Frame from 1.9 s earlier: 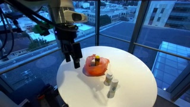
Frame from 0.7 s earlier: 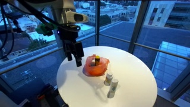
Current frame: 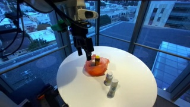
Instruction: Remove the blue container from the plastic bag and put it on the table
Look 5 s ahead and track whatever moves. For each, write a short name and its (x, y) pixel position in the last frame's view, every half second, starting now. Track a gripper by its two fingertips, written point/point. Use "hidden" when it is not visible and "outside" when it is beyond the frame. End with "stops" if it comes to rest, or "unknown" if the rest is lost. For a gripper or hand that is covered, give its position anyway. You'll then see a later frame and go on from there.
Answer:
gripper: (89, 61)/(81, 56) (89, 61)/(84, 55) (89, 61)/(84, 56) (96, 61)/(92, 55) (106, 62)/(100, 56) (107, 63)/(101, 58) (104, 62)/(99, 57) (103, 61)/(97, 57) (103, 63)/(97, 59) (101, 64)/(96, 60) (100, 62)/(94, 58)

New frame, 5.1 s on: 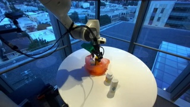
gripper: (99, 62)/(94, 58) (96, 61)/(90, 57) (96, 62)/(90, 58) (94, 64)/(90, 62) (93, 63)/(92, 62) (96, 62)/(91, 59) (97, 62)/(90, 58) (98, 63)/(92, 59) (98, 63)/(92, 59) (95, 62)/(90, 58) (95, 63)/(90, 59)

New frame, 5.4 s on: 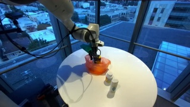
blue container with white cap: (95, 62) (96, 59) (98, 55) (99, 52) (92, 56) (85, 62) (82, 68) (82, 71) stops
gripper: (95, 63)/(92, 60) (96, 62)/(93, 59) (99, 55)/(95, 52) (99, 52)/(96, 49) (92, 56)/(89, 53) (84, 64)/(80, 60) (82, 69)/(78, 65) (82, 73)/(79, 69) (82, 73)/(76, 67) (76, 81)/(71, 73) (81, 72)/(76, 64)

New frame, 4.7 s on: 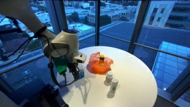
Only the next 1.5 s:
gripper: (75, 80)/(71, 72) (82, 68)/(77, 60) (84, 59)/(80, 51) (86, 53)/(82, 46)

